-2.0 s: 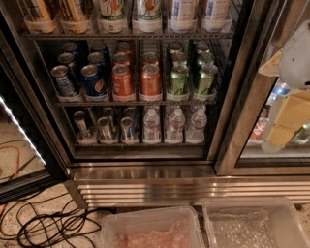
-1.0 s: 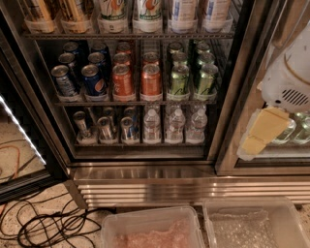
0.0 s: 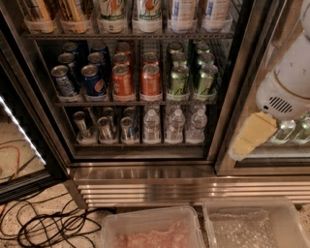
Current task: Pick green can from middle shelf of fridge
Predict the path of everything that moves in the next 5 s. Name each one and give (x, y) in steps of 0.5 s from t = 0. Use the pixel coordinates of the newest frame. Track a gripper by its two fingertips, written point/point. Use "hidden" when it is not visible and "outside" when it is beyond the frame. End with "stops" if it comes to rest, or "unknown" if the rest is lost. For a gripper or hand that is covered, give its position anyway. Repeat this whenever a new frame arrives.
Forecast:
gripper: (233, 156)/(254, 118) (220, 151)/(240, 119) (206, 146)/(227, 120) (196, 143)/(216, 124) (193, 144)/(210, 131) (192, 131)/(208, 124) (190, 117)/(206, 116) (189, 111)/(204, 111) (185, 110)/(201, 109) (180, 109)/(199, 107) (178, 106)/(197, 104)

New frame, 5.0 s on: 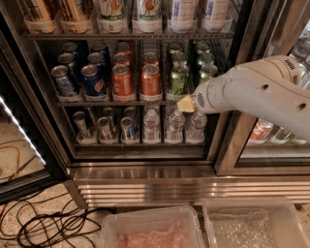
gripper: (178, 106)/(197, 104) (179, 103)/(197, 101) (180, 99)/(198, 96) (174, 96)/(195, 93) (173, 94)/(194, 90) (173, 92)/(193, 88) (170, 90)/(191, 86) (169, 89)/(190, 85) (169, 87)/(191, 84) (173, 83)/(193, 82) (172, 83)/(192, 81)

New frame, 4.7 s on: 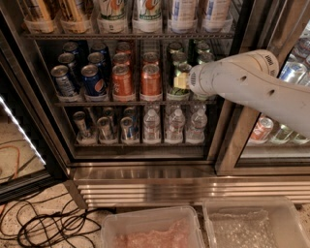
gripper: (174, 82)/(193, 81) (171, 83)/(192, 81) (168, 83)/(190, 82) (165, 83)/(189, 82) (164, 83)/(187, 81) (163, 82)/(186, 80) (164, 80)/(187, 79) (165, 78)/(188, 77) (166, 77)/(188, 77) (168, 77)/(187, 77) (169, 78)/(187, 78)

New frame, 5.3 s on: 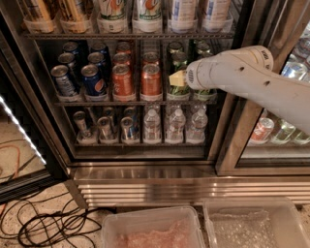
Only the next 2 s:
green soda can: (181, 82) (185, 86) (186, 90) (186, 99) (188, 111)
gripper: (170, 80)/(188, 79) (174, 84)/(192, 82) (175, 87)/(192, 85) (175, 95)/(192, 92) (176, 107)/(194, 103)

